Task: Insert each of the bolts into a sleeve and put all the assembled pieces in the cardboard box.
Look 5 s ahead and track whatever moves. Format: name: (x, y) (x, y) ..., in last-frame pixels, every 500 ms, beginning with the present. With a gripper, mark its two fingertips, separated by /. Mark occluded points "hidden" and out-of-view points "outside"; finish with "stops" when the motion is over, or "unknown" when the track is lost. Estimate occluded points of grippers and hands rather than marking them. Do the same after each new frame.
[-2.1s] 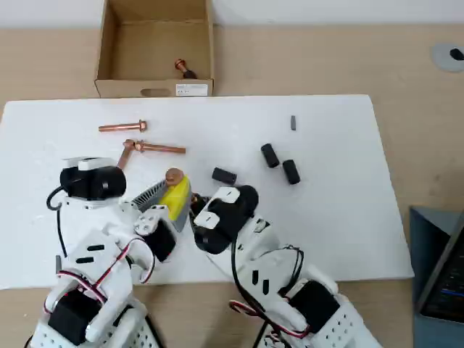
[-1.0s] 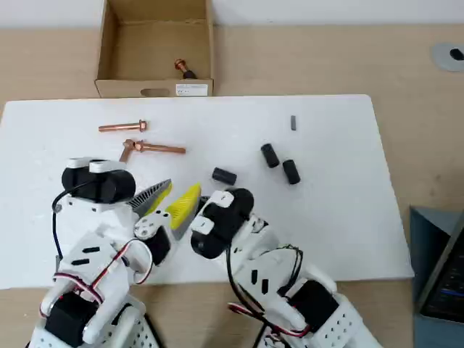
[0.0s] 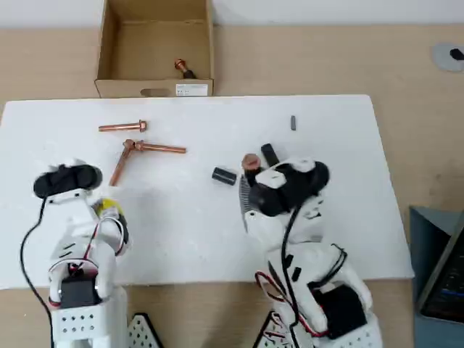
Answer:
copper bolt: (254, 173) hidden hidden hidden hidden hidden (160, 91) stops
black sleeve: (254, 178) hidden hidden hidden hidden hidden (160, 92) stops
copper bolt with black sleeve: (187, 72) (187, 72) (187, 72) (187, 72) hidden hidden hidden hidden hidden hidden (198, 70)
right gripper: (244, 176)/(262, 175) (228, 130)/(244, 127) (212, 84)/(226, 80) (197, 53)/(210, 47) (187, 63)/(199, 56) (176, 74)/(188, 66) (181, 76)/(198, 63) (196, 84)/(210, 71) (211, 99)/(224, 85) (229, 121)/(242, 107) (238, 159)/(253, 145)

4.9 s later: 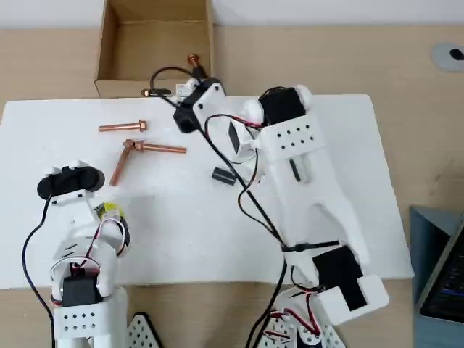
left gripper: (102, 203)/(108, 203) (102, 203)/(108, 203) (102, 203)/(108, 203) (102, 203)/(108, 203) (102, 203)/(108, 203) (102, 203)/(108, 203) (99, 198)/(105, 198) (94, 187)/(101, 188) (91, 164)/(101, 167) (95, 155)/(109, 163) (108, 151)/(126, 157)
right gripper: (240, 157)/(254, 144) (232, 166)/(246, 152) (224, 175)/(238, 160) (220, 181)/(230, 168) (220, 176)/(228, 165) (237, 165)/(247, 156) (288, 182)/(301, 177) (337, 202)/(352, 202) (348, 207)/(363, 208) stops

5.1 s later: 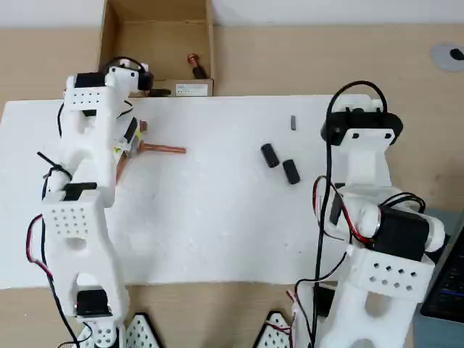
copper bolt: (122, 162) (122, 162) (108, 164) (108, 174) (114, 179) (132, 176) (149, 173) (167, 173) (181, 180) stops
black sleeve: hidden hidden hidden hidden hidden hidden hidden (223, 202) (217, 205) (213, 202) (211, 204)
left gripper: (110, 150)/(129, 156) (118, 151)/(128, 155) (107, 150)/(117, 154) (104, 158)/(114, 160) (108, 162)/(119, 162) (122, 161)/(133, 160) (136, 161)/(148, 158) (151, 162)/(165, 158) (163, 169)/(177, 164) stops
right gripper: (347, 207)/(362, 208) (347, 207)/(362, 208) (347, 207)/(362, 208) (346, 199)/(361, 201) (331, 194)/(346, 194) (296, 192)/(310, 189) (260, 192)/(274, 186) (224, 204)/(236, 195) (211, 210)/(223, 200) (208, 207)/(219, 197) (205, 209)/(217, 199)

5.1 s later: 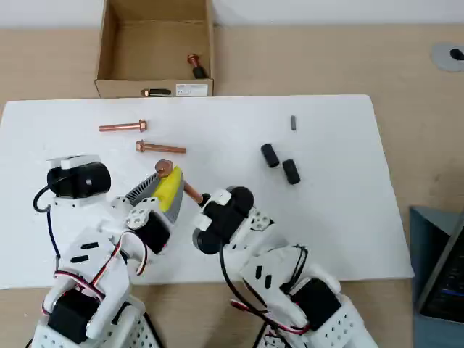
copper bolt: (181, 183) (181, 183) (196, 196) (206, 208) (215, 206) (232, 190) hidden hidden hidden hidden (183, 77)
left gripper: (163, 171)/(178, 167) (164, 171)/(178, 167) (179, 185)/(194, 183) (184, 195)/(204, 195) (154, 185)/(175, 186) (100, 180)/(106, 180) (99, 195)/(104, 195) stops
right gripper: (204, 210)/(216, 199) (204, 210)/(216, 199) (204, 211)/(215, 201) (204, 212)/(215, 202) (209, 210)/(221, 200) (226, 196)/(240, 187) (235, 144)/(251, 136) (210, 94)/(225, 87) (189, 74)/(202, 67) (182, 78)/(192, 69) (182, 83)/(195, 70)

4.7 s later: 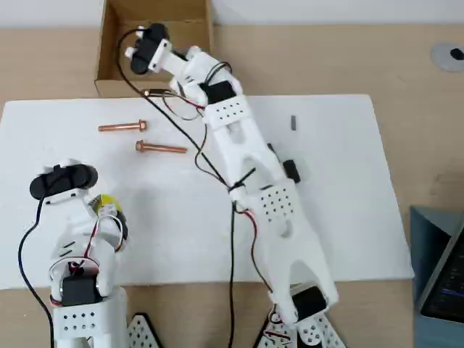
right gripper: (181, 82)/(191, 72) (182, 84)/(197, 68) (199, 90)/(213, 74) (215, 95)/(229, 80) (244, 91)/(258, 77) (265, 93)/(281, 80) (261, 122)/(281, 111) (257, 151)/(281, 142) (261, 155)/(281, 147) (264, 156)/(278, 150) (273, 153)/(287, 148)

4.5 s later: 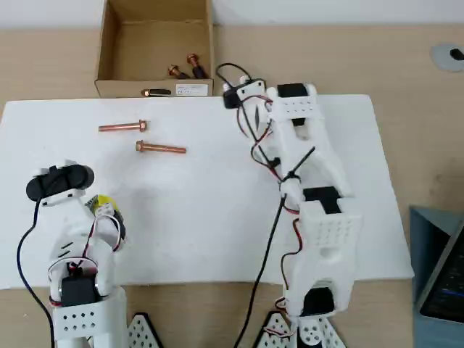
left gripper: (97, 195)/(103, 195) (97, 195)/(103, 195) (97, 195)/(103, 195) (97, 195)/(103, 195) (90, 191)/(96, 191) (84, 175)/(90, 175) (80, 151)/(87, 152) (86, 140)/(94, 144) (102, 127)/(117, 135) (116, 118)/(130, 132) (127, 123)/(134, 132)
right gripper: (264, 156)/(278, 150) (273, 153)/(287, 148) (282, 151)/(296, 145) (291, 148)/(304, 143) (319, 180)/(334, 177) (331, 199)/(345, 197) (327, 204)/(342, 203) (324, 205)/(339, 203) stops

